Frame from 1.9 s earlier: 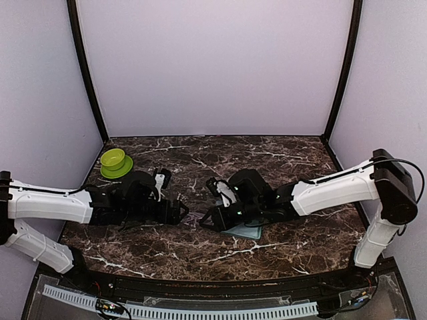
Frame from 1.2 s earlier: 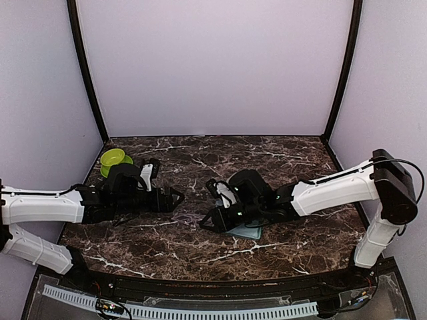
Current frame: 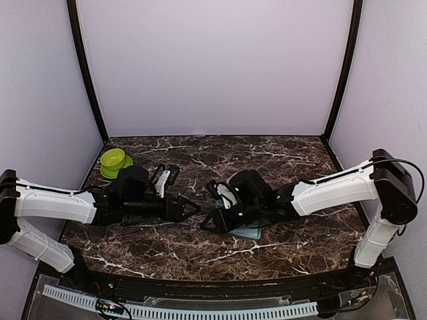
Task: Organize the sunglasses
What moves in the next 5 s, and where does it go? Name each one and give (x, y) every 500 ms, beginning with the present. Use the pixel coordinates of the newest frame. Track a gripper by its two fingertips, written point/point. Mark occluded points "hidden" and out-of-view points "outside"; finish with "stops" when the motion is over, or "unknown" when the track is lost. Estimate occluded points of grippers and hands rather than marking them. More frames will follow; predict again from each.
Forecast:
purple-lensed sunglasses: (197, 220) (196, 221) (195, 222) (196, 223) (196, 224) (197, 227) (199, 221) (202, 219) (199, 224) (197, 228) (202, 230)
robot's left gripper: (186, 206)/(200, 209) (185, 202)/(199, 208) (177, 196)/(194, 199) (181, 208)/(199, 212) (182, 209)/(200, 213) (183, 199)/(197, 210) (187, 204)/(193, 233) (188, 213)/(194, 242) (188, 213)/(192, 244) (194, 214)/(197, 246) (199, 217)/(202, 242)
robot's right gripper: (202, 226)/(210, 224) (202, 228)/(211, 225) (202, 229)/(210, 226) (202, 229)/(210, 226) (202, 231)/(210, 228) (208, 233)/(214, 226) (213, 228)/(219, 224) (217, 224)/(222, 220) (217, 231)/(223, 229) (209, 230)/(215, 231) (210, 233)/(215, 236)

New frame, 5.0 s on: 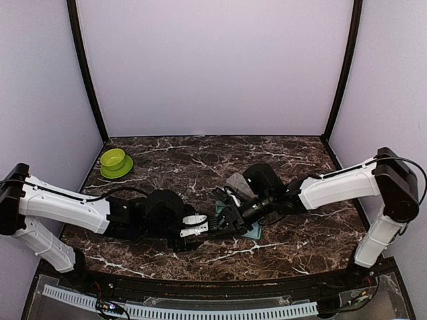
purple-lensed sunglasses: (202, 230) (202, 230) (202, 230) (202, 231) (202, 231) (198, 227) (196, 225) stops
robot's left gripper: (199, 217)/(202, 242) (198, 220)/(200, 238) (198, 223)/(200, 236) (197, 223)/(199, 236) (193, 225)/(196, 237) (193, 225)/(196, 235) (197, 211)/(202, 218) (203, 209)/(209, 214) (198, 202)/(204, 204) (193, 204)/(199, 205) (191, 206)/(196, 207)
robot's right gripper: (209, 233)/(215, 236) (210, 234)/(215, 236) (209, 234)/(215, 236) (209, 233)/(215, 236) (211, 234)/(218, 237) (221, 226)/(229, 228) (224, 212)/(234, 213) (227, 213)/(238, 213) (222, 223)/(235, 220) (219, 223)/(233, 218) (219, 225)/(233, 220)

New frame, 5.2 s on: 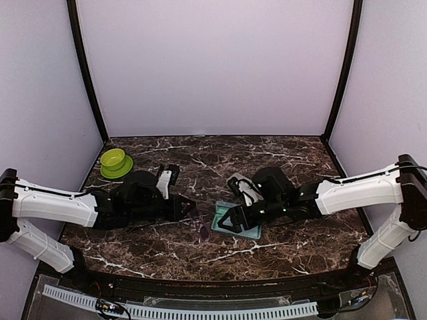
purple-lensed sunglasses: (199, 223) (200, 219) (204, 218) (206, 216) (208, 215) (217, 216) (231, 220) (234, 221) stops
robot's left gripper: (191, 204)/(194, 204) (187, 199)/(190, 199) (191, 200)/(194, 199) (194, 201)/(196, 200) (194, 201)/(196, 199) (188, 204)/(197, 199) (176, 197)/(188, 195) (176, 198)/(187, 196) (178, 200)/(190, 199) stops
robot's right gripper: (219, 225)/(233, 220) (217, 225)/(232, 218) (204, 230)/(222, 214) (208, 235)/(222, 221) (210, 232)/(221, 222) (222, 235)/(231, 225) (245, 234)/(251, 222) (246, 233)/(251, 220) stops

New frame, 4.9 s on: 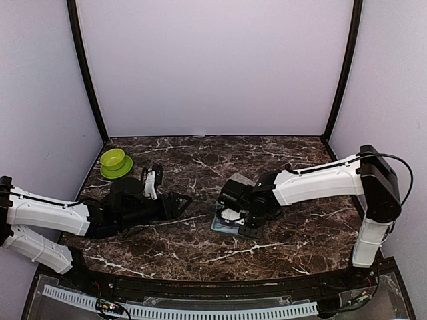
robot's left gripper: (180, 201)/(191, 199) (180, 201)/(191, 199) (180, 201)/(191, 199) (180, 201)/(191, 199) (180, 201)/(191, 199) (180, 201)/(192, 199) (181, 203)/(193, 201) (182, 207)/(194, 206) stops
robot's right gripper: (248, 234)/(252, 221) (248, 234)/(252, 221) (248, 234)/(253, 220) (248, 234)/(253, 221) (246, 233)/(251, 220) (244, 232)/(249, 219) (241, 230)/(247, 216) (248, 232)/(256, 219) (255, 236)/(264, 227) (254, 237)/(262, 229) (254, 239)/(262, 231)

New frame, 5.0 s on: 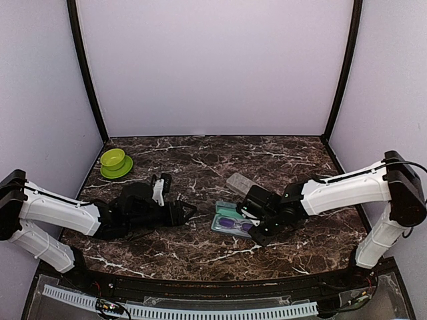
robot's left gripper: (183, 210)/(196, 209) (183, 210)/(196, 209) (183, 210)/(196, 209) (183, 210)/(196, 209) (183, 210)/(196, 209) (181, 207)/(197, 206) (191, 205)/(206, 214) (201, 224)/(214, 241) (209, 222)/(220, 238) (209, 225)/(219, 240) (211, 224)/(221, 235)
robot's right gripper: (254, 239)/(262, 231) (255, 238)/(262, 231) (255, 238)/(262, 231) (254, 238)/(261, 230) (254, 237)/(262, 229) (257, 234)/(267, 225) (260, 214)/(274, 205) (251, 210)/(263, 202) (247, 213)/(257, 206) (247, 212)/(254, 207) (246, 212)/(252, 207)

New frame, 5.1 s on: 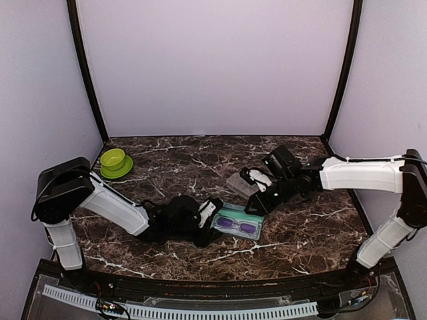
blue-grey glasses case with teal lining: (238, 222) (239, 223) (238, 225) (238, 226) (237, 226) (236, 226) (231, 223) (226, 219) (222, 216) stops
robot's left gripper: (211, 224)/(221, 235) (212, 225)/(222, 234) (212, 225)/(222, 234) (212, 225)/(222, 233) (210, 226)/(221, 235) (196, 227)/(212, 240) (189, 220)/(207, 233) (176, 208)/(197, 218) (147, 185)/(173, 190) (125, 168)/(151, 170) (113, 165)/(139, 168)
robot's right gripper: (246, 212)/(252, 207) (244, 218)/(250, 214) (242, 221)/(248, 217) (236, 228)/(242, 224) (234, 231)/(244, 223) (243, 239)/(264, 226) (243, 243)/(262, 233) (228, 228)/(249, 216) (261, 188)/(287, 183) (286, 168)/(312, 168) (309, 162)/(336, 165)

